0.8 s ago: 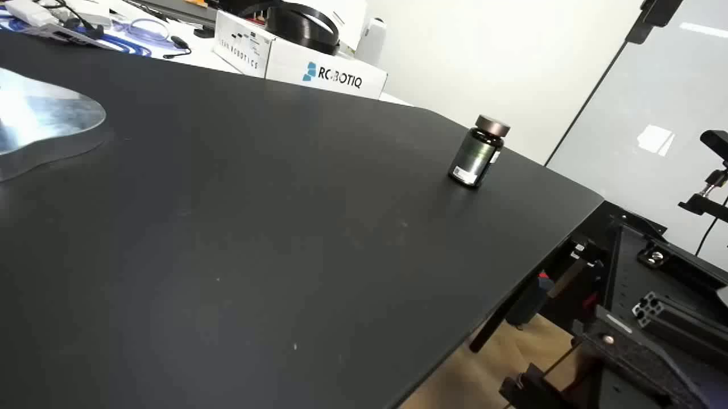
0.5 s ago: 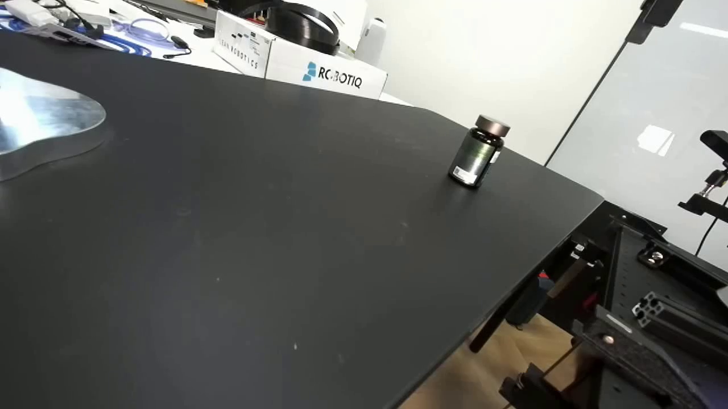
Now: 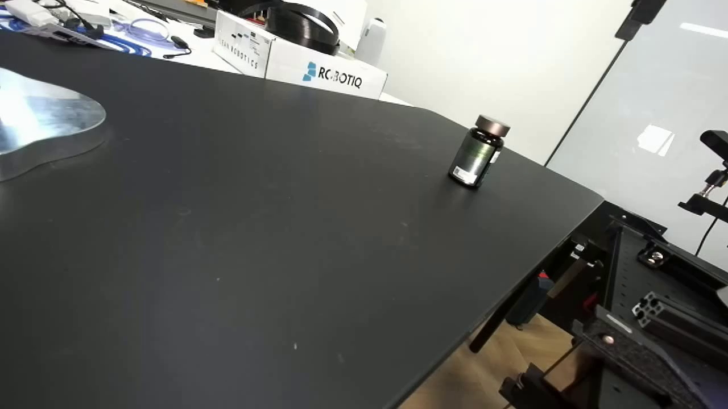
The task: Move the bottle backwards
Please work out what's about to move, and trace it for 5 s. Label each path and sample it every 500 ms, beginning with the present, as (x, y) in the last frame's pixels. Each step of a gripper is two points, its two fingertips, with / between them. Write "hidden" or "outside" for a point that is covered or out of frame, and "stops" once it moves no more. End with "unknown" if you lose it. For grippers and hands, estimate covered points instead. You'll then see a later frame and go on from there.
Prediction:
dark green supplement bottle: (478, 152) (478, 152) (478, 152) (478, 152) (481, 139) (486, 121) (485, 125) (449, 78) (411, 55) (397, 74) (389, 85)
black two-finger robot gripper: (622, 39)/(629, 38) (570, 71)/(578, 71) (518, 104)/(527, 104) (489, 123)/(501, 123) (487, 112)/(500, 113) (494, 92)/(507, 94) (493, 97)/(505, 99) (454, 52)/(470, 56) (413, 30)/(430, 35) (397, 51)/(413, 57) (387, 64)/(403, 69)

